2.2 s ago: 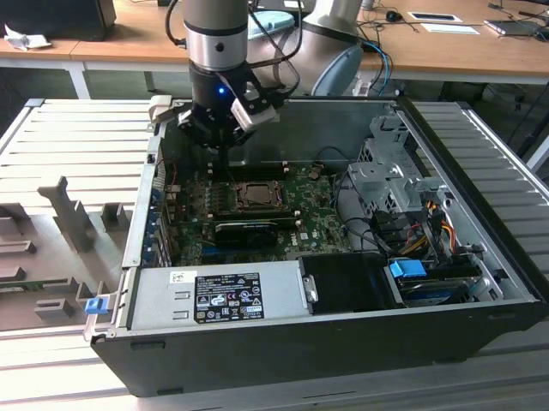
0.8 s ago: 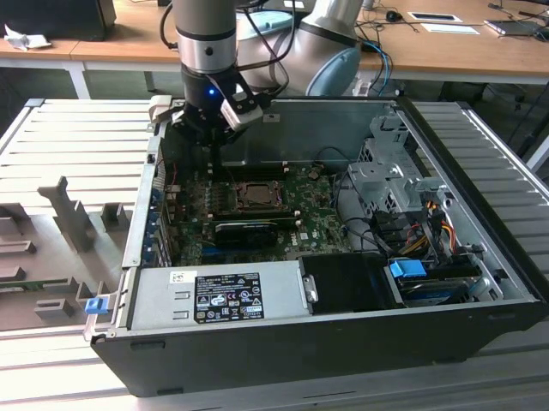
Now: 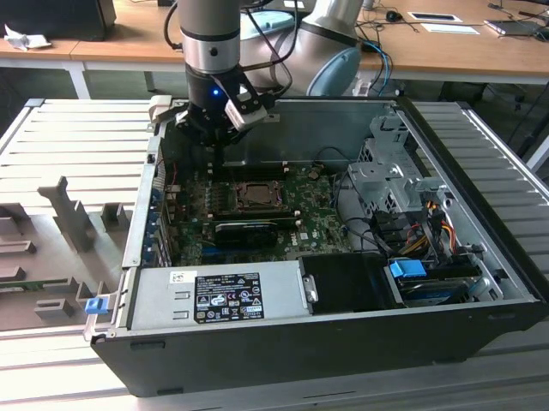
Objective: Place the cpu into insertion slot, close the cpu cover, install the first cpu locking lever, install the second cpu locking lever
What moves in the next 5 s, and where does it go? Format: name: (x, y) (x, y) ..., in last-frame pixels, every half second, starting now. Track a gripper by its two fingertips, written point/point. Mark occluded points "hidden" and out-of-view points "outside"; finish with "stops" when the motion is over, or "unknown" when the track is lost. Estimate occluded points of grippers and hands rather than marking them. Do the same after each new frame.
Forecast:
first metal cpu locking lever: (230, 173) (232, 172) (236, 171) (242, 172) (254, 175) stops
gripper: (221, 171)/(221, 171) (227, 171)/(227, 171) (232, 171)/(231, 171) (240, 171)/(239, 171) (248, 170)/(247, 170) (250, 169)/(250, 169) (252, 173)/(252, 173) (254, 175)/(253, 175) (257, 177)/(257, 177) (259, 177)/(259, 177) (262, 178)/(262, 178)

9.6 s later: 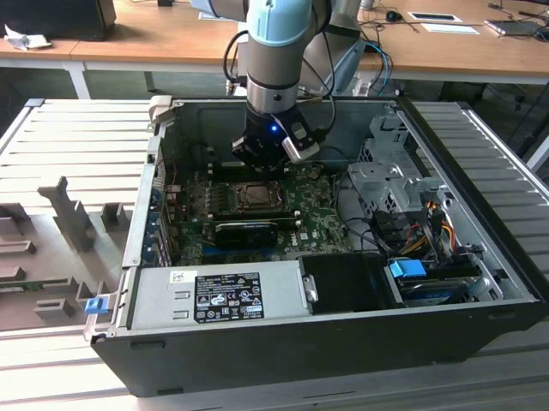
gripper: (268, 186)/(268, 186) (268, 179)/(267, 179) (263, 172)/(262, 172) (261, 173)/(260, 173) (262, 176)/(262, 177) (264, 178)/(264, 178) (266, 180)/(266, 180) (267, 182)/(267, 182) stops

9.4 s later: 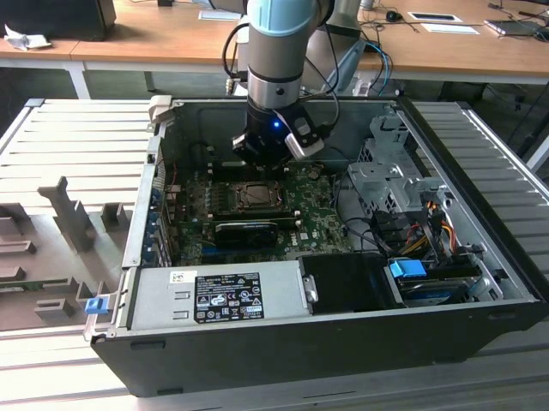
gripper: (269, 186)/(269, 186) (270, 186)/(270, 186) (270, 187)/(270, 187) (270, 188)/(270, 188) (271, 190)/(270, 190) (271, 192)/(271, 192) (271, 189)/(271, 189) (272, 183)/(271, 183) (273, 192)/(273, 192) (274, 195)/(273, 195) (274, 198)/(274, 198)

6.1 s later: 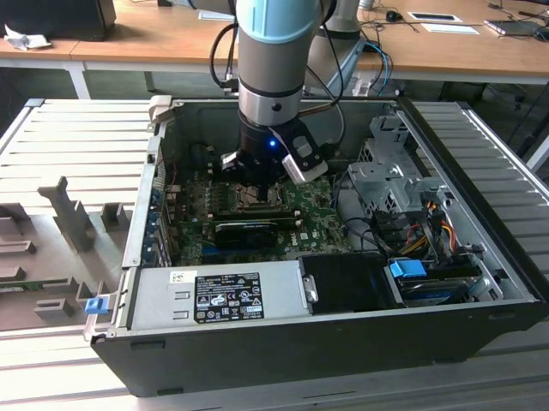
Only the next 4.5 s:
gripper: (267, 207)/(266, 207) (266, 208)/(265, 208) (262, 213)/(262, 213) (255, 215)/(255, 215) (254, 215)/(254, 215) (250, 215)/(250, 215) (247, 215)/(247, 215) (246, 217)/(245, 217) (242, 217)/(241, 217) (241, 218)/(241, 218)

